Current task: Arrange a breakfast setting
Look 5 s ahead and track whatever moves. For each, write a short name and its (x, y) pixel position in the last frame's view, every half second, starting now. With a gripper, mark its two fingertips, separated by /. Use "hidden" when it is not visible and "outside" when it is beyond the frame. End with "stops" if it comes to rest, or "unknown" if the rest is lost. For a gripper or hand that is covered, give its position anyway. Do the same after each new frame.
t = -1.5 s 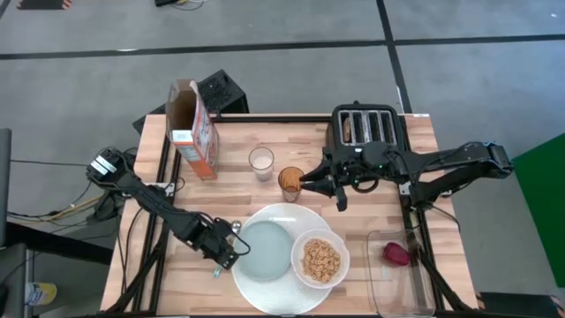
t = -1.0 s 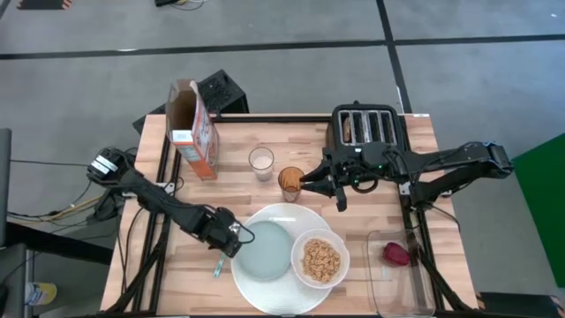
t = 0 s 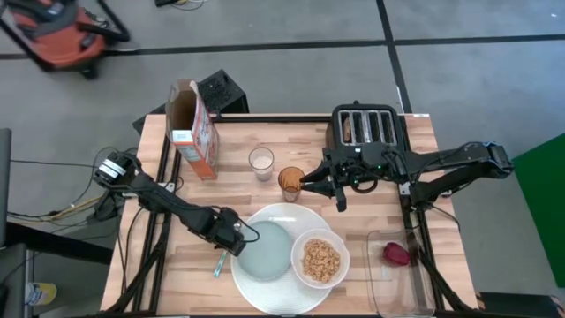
orange and black vacuum cleaner: (62, 34) (139, 33) (216, 32) (291, 29) (367, 30) (434, 33) (475, 44) (516, 55) (550, 64) stops
black vacuum nozzle: hidden hidden hidden hidden hidden (371, 12) (366, 17) (361, 23) (357, 27) (357, 27) (353, 30)
robot's left gripper: (227, 234)/(232, 238) (226, 234)/(231, 237) (222, 233)/(229, 235) (216, 229)/(222, 231) (212, 241)/(218, 244) (206, 265)/(212, 268) (210, 265)/(216, 269) (213, 265)/(219, 269) (215, 253)/(220, 256) (230, 207)/(235, 212) (244, 181)/(248, 187)
robot's right gripper: (302, 188)/(300, 180) (302, 189)/(301, 182) (302, 190)/(301, 183) (302, 190)/(301, 183) (302, 190)/(301, 183) (302, 190)/(301, 183) (302, 190)/(301, 183) (302, 190)/(301, 183) (302, 190)/(301, 183) (301, 173)/(300, 166) (312, 127)/(318, 116)

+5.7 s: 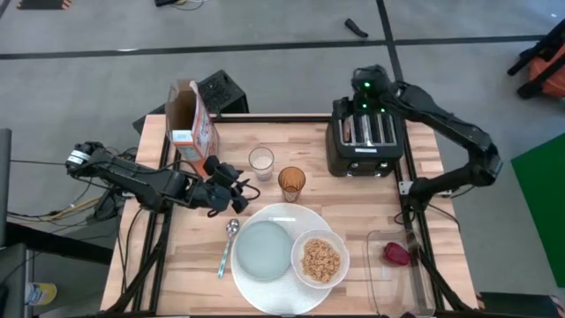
robot's right gripper: (335, 106)/(343, 104) (342, 127)/(350, 126) (341, 136)/(349, 135) (340, 137)/(349, 136) (341, 137)/(349, 136) (342, 137)/(351, 136) (339, 139)/(348, 139) (345, 138)/(351, 138) (347, 137)/(354, 136) (343, 139)/(349, 138) (346, 138)/(349, 137)

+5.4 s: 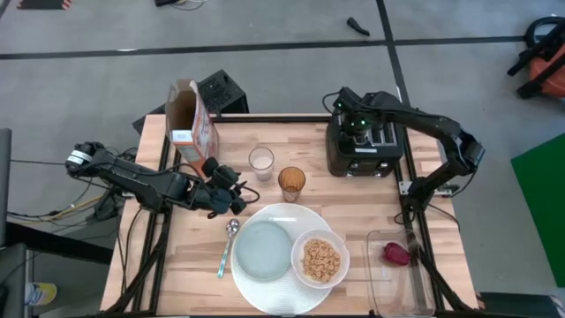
slice of brown toast: hidden (346, 118) (349, 116) (349, 115) (336, 124) (311, 159) (289, 206) (274, 240) (263, 249) (262, 248) (265, 255)
robot's right gripper: (345, 135)/(349, 134) (347, 124)/(350, 123) (350, 124)/(353, 123) (357, 121)/(360, 120) (344, 128)/(347, 126) (323, 164)/(324, 162) (298, 219)/(299, 215) (280, 252)/(281, 249) (275, 248)/(275, 245) (273, 248)/(274, 244) (274, 254)/(274, 251)

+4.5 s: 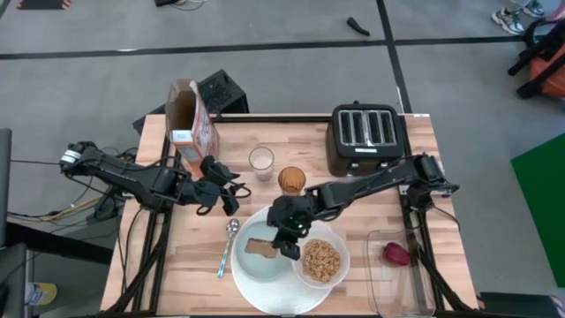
slice of brown toast: (262, 248) (265, 255) (268, 258) stops
robot's right gripper: (273, 248)/(274, 244) (274, 254)/(274, 251) (276, 257)/(276, 254) (277, 259)/(277, 254) (277, 257)/(277, 248) (285, 254)/(285, 243) (300, 254)/(302, 244) (331, 266)/(335, 253) (351, 260)/(359, 248) (375, 252)/(385, 241) (386, 260)/(397, 251)

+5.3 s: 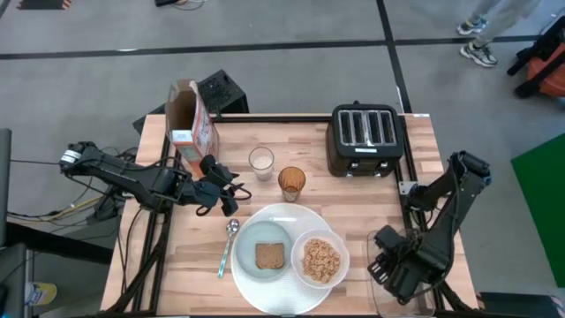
robot's right gripper: (382, 258)/(392, 250) (382, 262)/(396, 249) (388, 267)/(407, 251) (390, 268)/(407, 252) (391, 263)/(405, 245) (387, 263)/(400, 245) (388, 264)/(401, 247) (385, 268)/(397, 251) (386, 266)/(396, 253) stops

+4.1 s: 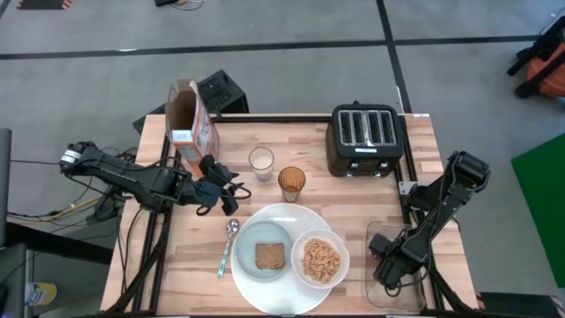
dark red apple: (383, 252) (382, 252) (381, 253) (381, 253) (381, 253) (376, 251) (375, 250) (374, 248) (372, 247) (325, 218) (283, 212)
robot's right gripper: (386, 266)/(395, 253) (385, 270)/(394, 257) (384, 270)/(393, 257) (385, 272)/(394, 259) (382, 274)/(393, 258) (372, 266)/(385, 251) (371, 264)/(383, 251) (373, 269)/(384, 255) (375, 262)/(387, 245) (319, 225)/(328, 207) (271, 219)/(277, 198)

